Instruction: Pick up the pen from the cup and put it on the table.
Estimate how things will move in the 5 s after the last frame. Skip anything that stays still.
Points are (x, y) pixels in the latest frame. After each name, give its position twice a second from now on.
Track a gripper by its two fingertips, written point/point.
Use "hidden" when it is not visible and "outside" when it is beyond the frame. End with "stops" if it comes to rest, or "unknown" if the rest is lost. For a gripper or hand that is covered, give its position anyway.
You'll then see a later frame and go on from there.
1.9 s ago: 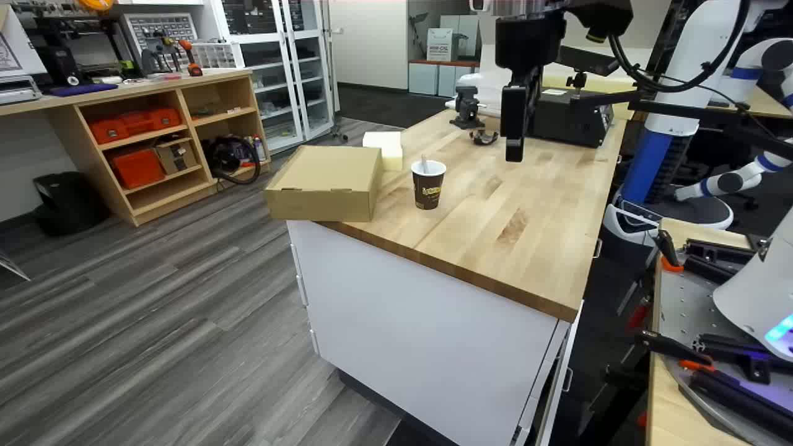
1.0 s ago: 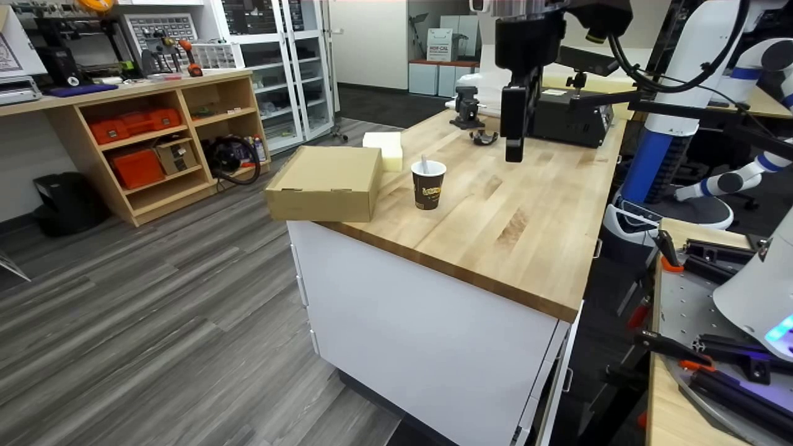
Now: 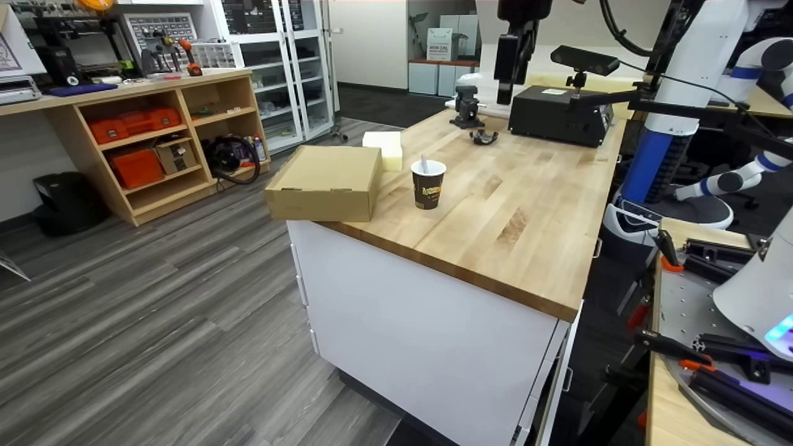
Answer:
gripper: (517, 85)/(503, 103) (481, 73)/(464, 86) (454, 81)/(436, 91) (454, 85)/(436, 94) (452, 105)/(435, 107) (444, 129)/(428, 131) (445, 154)/(429, 157) (439, 152)/(425, 159) (433, 141)/(419, 149) stops

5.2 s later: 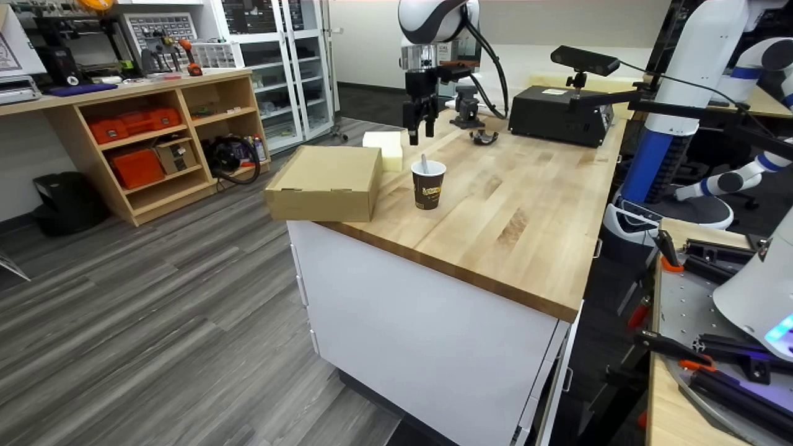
gripper: (430, 137)/(415, 145) (423, 145)/(407, 152) (429, 149)/(415, 154) (434, 146)/(418, 150) (433, 152)/(416, 155) (427, 158)/(419, 160) (427, 159)/(426, 159) (434, 156)/(424, 157) stops

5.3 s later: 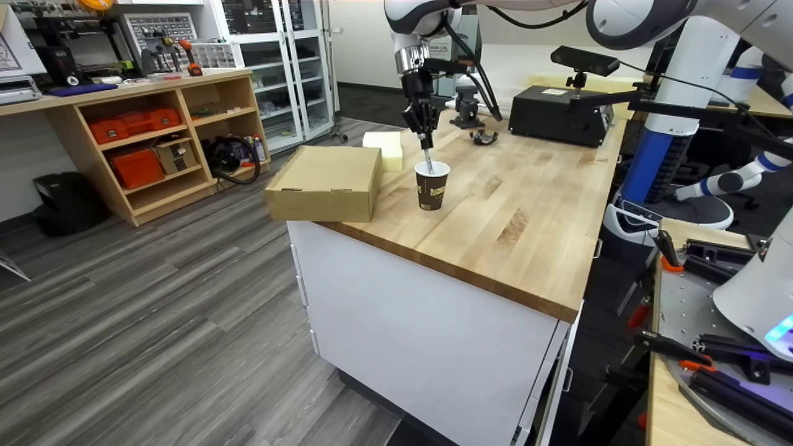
grey pen with black cap: (430, 170) (422, 158) (412, 146) (385, 126) (359, 105) (354, 101) (367, 108) (389, 121) (422, 140) (487, 173) (537, 199)
gripper: (429, 148)/(426, 149) (422, 139)/(419, 139) (413, 125)/(410, 126) (398, 96)/(394, 96) (362, 78)/(358, 79) (356, 74)/(351, 74) (361, 74)/(356, 73) (388, 89)/(383, 89) (425, 110)/(419, 110) (488, 144)/(482, 144) (567, 172)/(560, 171)

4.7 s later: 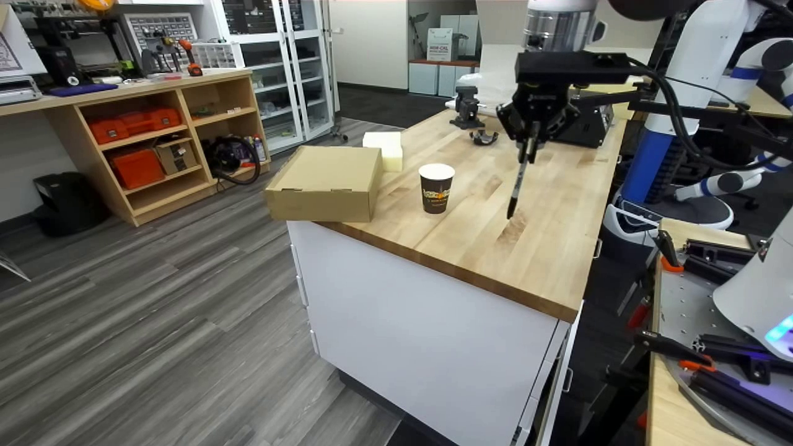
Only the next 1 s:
grey pen with black cap: (517, 188) (552, 211) (543, 278)
gripper: (527, 161)/(521, 160) (575, 157)/(560, 156) (579, 155)/(558, 154)

